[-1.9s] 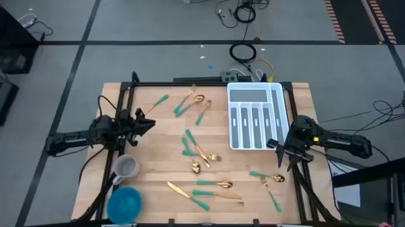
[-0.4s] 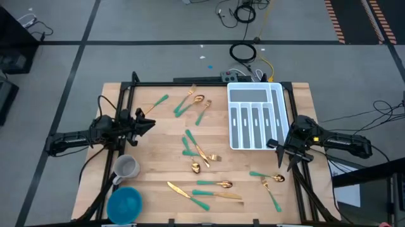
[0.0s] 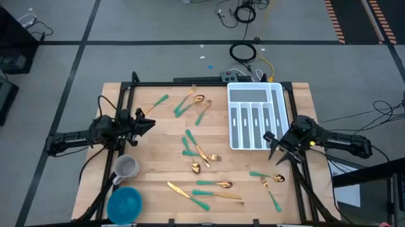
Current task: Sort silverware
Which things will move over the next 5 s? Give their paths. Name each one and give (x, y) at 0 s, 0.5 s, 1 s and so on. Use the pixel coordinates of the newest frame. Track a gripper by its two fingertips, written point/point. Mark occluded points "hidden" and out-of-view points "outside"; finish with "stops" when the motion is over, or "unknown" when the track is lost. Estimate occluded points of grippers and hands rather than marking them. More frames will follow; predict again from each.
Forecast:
robot's left gripper: (156, 122)/(155, 125) (156, 122)/(155, 125) (156, 122)/(155, 125) (153, 118)/(152, 120) (148, 113)/(147, 115) (141, 101)/(141, 102) (133, 92)/(132, 94) (161, 105)/(162, 107) (164, 110)/(165, 111) stops
robot's right gripper: (273, 164)/(267, 159) (256, 143)/(253, 138) (261, 137)/(257, 132) (260, 123)/(258, 118) (260, 121)/(258, 117) (273, 106)/(271, 102) (267, 114)/(267, 108) (252, 149)/(253, 145) (261, 168)/(263, 165) (265, 186)/(271, 180) (265, 192)/(272, 187)

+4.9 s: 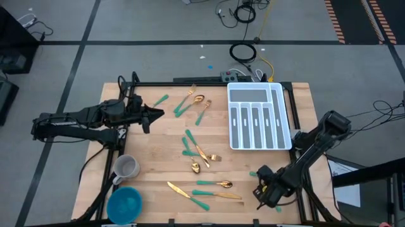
green-handled gold fork: (271, 194) hidden hidden hidden hidden hidden (259, 118) (257, 121) (256, 125) stops
robot's right gripper: (262, 191)/(270, 185) (268, 194)/(271, 191) (269, 194)/(269, 194) (262, 180)/(262, 180) (260, 141)/(260, 141) (269, 116)/(269, 116) (258, 117)/(258, 117) (256, 121)/(256, 121) (255, 125)/(255, 125) (254, 126)/(257, 125) (250, 121)/(254, 118)

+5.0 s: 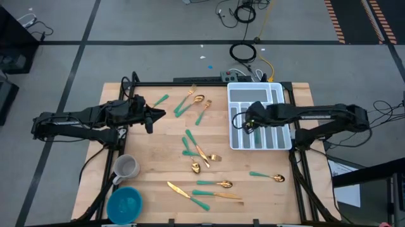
green-handled gold knife: (197, 148) (197, 148) (197, 148) (197, 148) (197, 148) (197, 148) (197, 148) (197, 148) (198, 147) (201, 143) (202, 134)
green-handled gold fork: (202, 155) (202, 155) (202, 155) (202, 155) (202, 155) (202, 155) (202, 155) (202, 155) (203, 154) (208, 150) (209, 150)
robot's right gripper: (250, 121)/(254, 118) (259, 152)/(261, 148) (268, 171)/(270, 167) (271, 178)/(272, 173) (251, 171)/(254, 166) (209, 145)/(212, 141) (195, 143)/(197, 138) (193, 145)/(196, 140) (197, 146)/(199, 143) (199, 144)/(199, 144) (200, 129)/(200, 129)

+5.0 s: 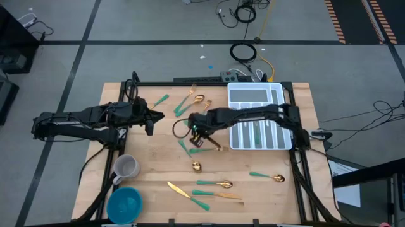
green-handled gold knife: (202, 134) hidden hidden hidden (237, 115) (236, 121) (235, 127) stops
robot's right gripper: (200, 129)/(200, 129) (226, 108)/(226, 108) (236, 105)/(236, 105) (240, 109)/(240, 109) (239, 118)/(239, 118) (237, 125)/(237, 125) (234, 129)/(234, 129) (233, 131)/(233, 131) (234, 131)/(232, 131) (234, 131)/(230, 129) (221, 115)/(217, 112)

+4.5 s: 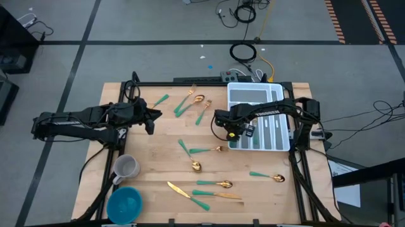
robot's right gripper: (234, 131)/(230, 129) (221, 115)/(217, 112) (200, 83)/(200, 78) (195, 94)/(193, 90) (197, 104)/(195, 101) (204, 105)/(202, 102) (205, 106)/(202, 103) (208, 111)/(204, 108) (205, 108)/(204, 106) (204, 107)/(204, 107) (203, 103)/(203, 103)

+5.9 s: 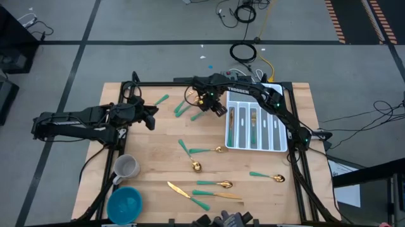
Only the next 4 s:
robot's right gripper: (212, 110)/(209, 106) (210, 107)/(207, 103) (212, 105)/(209, 100) (212, 97)/(213, 93) (213, 94)/(216, 91) (216, 95)/(219, 92) (216, 100)/(220, 95) (215, 103)/(218, 100) (218, 102)/(218, 102)

